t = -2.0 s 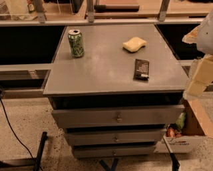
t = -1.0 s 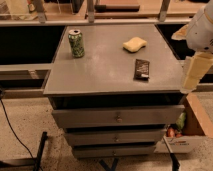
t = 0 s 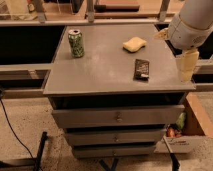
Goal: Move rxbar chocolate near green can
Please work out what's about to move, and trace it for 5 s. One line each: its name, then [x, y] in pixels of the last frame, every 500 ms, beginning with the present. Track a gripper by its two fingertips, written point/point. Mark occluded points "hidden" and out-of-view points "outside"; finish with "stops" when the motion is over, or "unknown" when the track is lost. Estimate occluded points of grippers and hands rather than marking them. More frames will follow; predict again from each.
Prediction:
robot gripper with yellow fingers: [153, 37]/[184, 81] [152, 38]/[184, 81] [145, 40]/[184, 80] [138, 44]/[183, 75] [131, 46]/[181, 69] [130, 46]/[178, 65] [130, 46]/[179, 63] [128, 51]/[175, 66] [126, 55]/[170, 69] [126, 59]/[167, 73] [127, 63]/[163, 75]

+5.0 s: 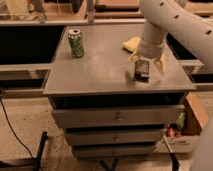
robot gripper with yellow fingers: [127, 63]/[163, 75] [129, 68]/[158, 77] [128, 70]/[159, 78] [127, 69]/[158, 77] [126, 67]/[158, 75] [126, 65]/[158, 74] [125, 65]/[157, 73] [127, 68]/[155, 75] [131, 70]/[151, 75] [133, 71]/[148, 74] [131, 71]/[146, 74]

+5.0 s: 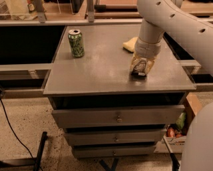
black rxbar chocolate bar: [140, 67] [140, 62] [140, 54] [131, 50] [117, 46] [110, 46] [103, 46] [102, 47] [100, 46] [98, 46] [97, 51]
robot gripper with yellow fingers: [131, 71]/[146, 74] [130, 66]/[146, 69] [130, 58]/[146, 61] [123, 52]/[138, 55] [110, 49]/[126, 51] [104, 50]/[119, 52] [97, 50]/[112, 52] [96, 50]/[110, 52] [94, 49]/[108, 52] [91, 48]/[105, 52] [91, 49]/[105, 53]

